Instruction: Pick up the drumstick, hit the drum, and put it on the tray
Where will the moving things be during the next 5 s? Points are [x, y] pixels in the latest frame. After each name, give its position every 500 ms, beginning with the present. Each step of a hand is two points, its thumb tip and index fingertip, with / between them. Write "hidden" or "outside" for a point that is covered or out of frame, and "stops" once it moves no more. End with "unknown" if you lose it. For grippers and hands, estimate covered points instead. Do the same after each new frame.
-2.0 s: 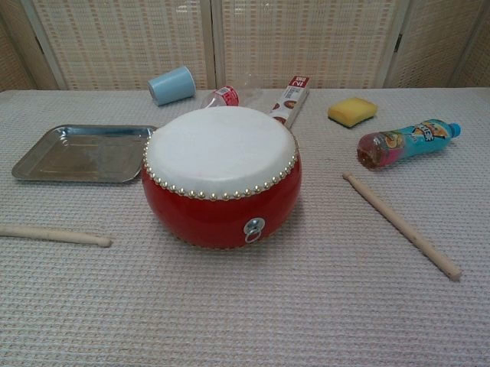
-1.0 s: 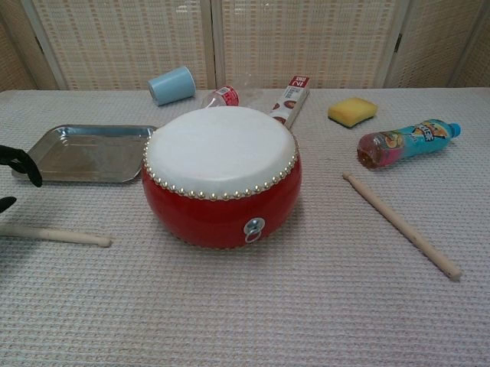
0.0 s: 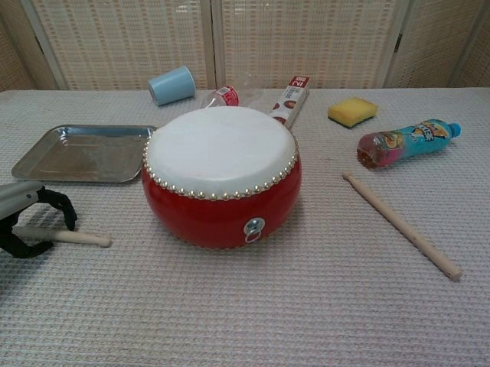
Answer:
wooden drumstick: [31, 232] [31, 227] [30, 225] [8, 206] [9, 165] [10, 183] [9, 196] [11, 198] [16, 196] [20, 195] [25, 193]
left robot hand: [52, 244]/[72, 229] [56, 240]/[72, 231] [53, 240]/[67, 231] [23, 196]/[35, 175] [0, 141]/[25, 148] [0, 147]/[11, 156] [0, 147]/[16, 153] [0, 140]/[39, 147] [0, 133]/[52, 149] [5, 130]/[51, 157] [17, 127]/[59, 167]

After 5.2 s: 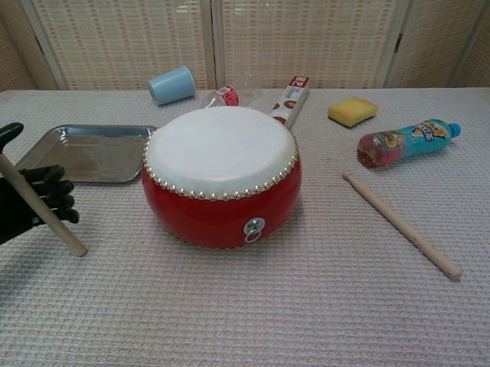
wooden drumstick: [28, 193] [32, 196] [39, 190] [40, 191] [43, 192] [48, 189] [79, 188] [53, 189] [31, 187] [41, 199] [54, 206]
left robot hand: [21, 126]/[62, 171] [44, 141]/[77, 185] [68, 153]/[85, 187] [95, 189]/[91, 191] [109, 213]/[94, 194] [115, 220]/[99, 196] [114, 221]/[87, 200] [102, 213]/[44, 200] [87, 205]/[20, 193] [95, 238]/[31, 224] [90, 241]/[34, 238]

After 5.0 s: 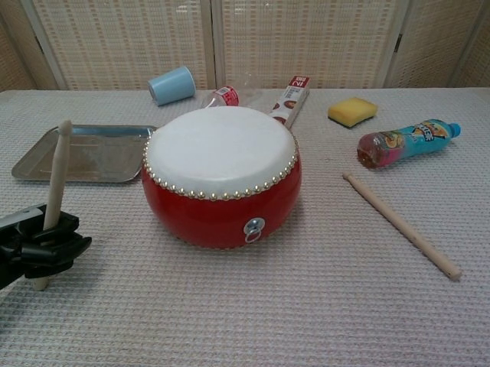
wooden drumstick: [54, 206] [35, 191] [53, 135] [84, 99] [110, 106] [121, 103] [123, 97] [126, 111] [126, 93] [129, 80] [135, 85]
left robot hand: [90, 241]/[34, 238] [65, 217]/[31, 205] [65, 157]/[45, 146] [80, 119]/[66, 109] [101, 122]/[89, 114] [111, 119]/[101, 112] [114, 117]/[102, 109] [113, 125]/[104, 118] [114, 113]/[104, 103] [119, 104]/[106, 93] [126, 110]/[112, 99]

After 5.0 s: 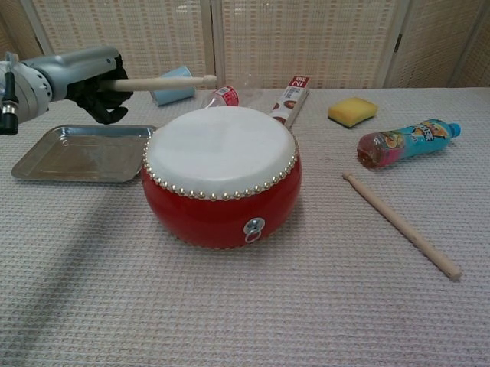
wooden drumstick: [135, 85] [138, 99] [138, 79] [141, 79] [140, 91] [147, 112] [127, 71] [117, 90] [114, 118] [117, 137] [122, 152]
left robot hand: [126, 110]/[112, 99] [124, 116]/[113, 108] [128, 104]/[115, 93] [131, 105]/[117, 93] [128, 111]/[116, 101] [131, 128]/[121, 120] [116, 96]/[104, 85] [105, 110]/[95, 101] [100, 132]/[103, 120] [97, 142]/[114, 111] [78, 141]/[93, 86]

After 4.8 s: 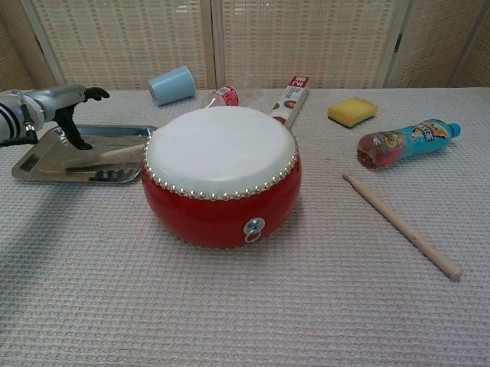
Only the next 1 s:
left robot hand: [90, 148]/[108, 96] [60, 130]/[72, 70] outside

